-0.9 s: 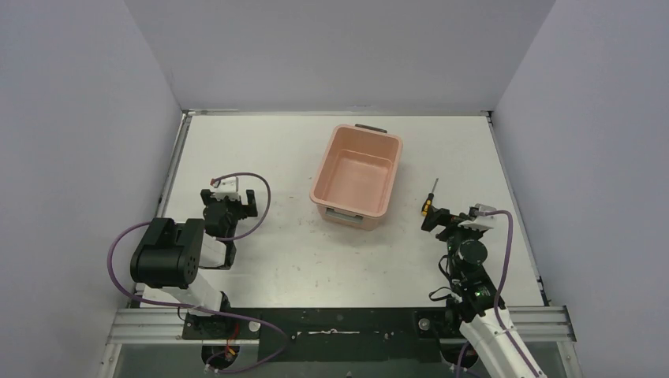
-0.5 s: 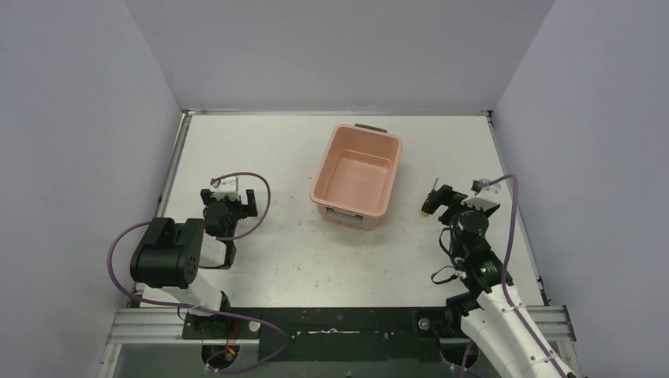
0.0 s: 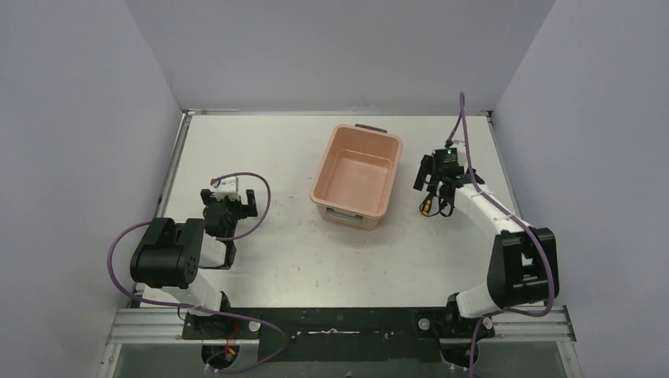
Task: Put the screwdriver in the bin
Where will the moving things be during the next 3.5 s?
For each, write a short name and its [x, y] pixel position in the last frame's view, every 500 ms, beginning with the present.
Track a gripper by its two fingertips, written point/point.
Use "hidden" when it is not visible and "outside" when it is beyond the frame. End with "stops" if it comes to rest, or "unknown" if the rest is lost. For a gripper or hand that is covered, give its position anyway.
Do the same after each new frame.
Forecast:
yellow and black screwdriver: [430, 198] [430, 198] [415, 132] hidden hidden [356, 193] stops
right gripper: [418, 187]/[461, 190] [424, 205]/[433, 206] [408, 157]/[416, 158] [364, 185]/[372, 185] [351, 199]/[361, 199] [344, 185]/[382, 186] [390, 181]/[437, 184] [412, 211]/[458, 215]

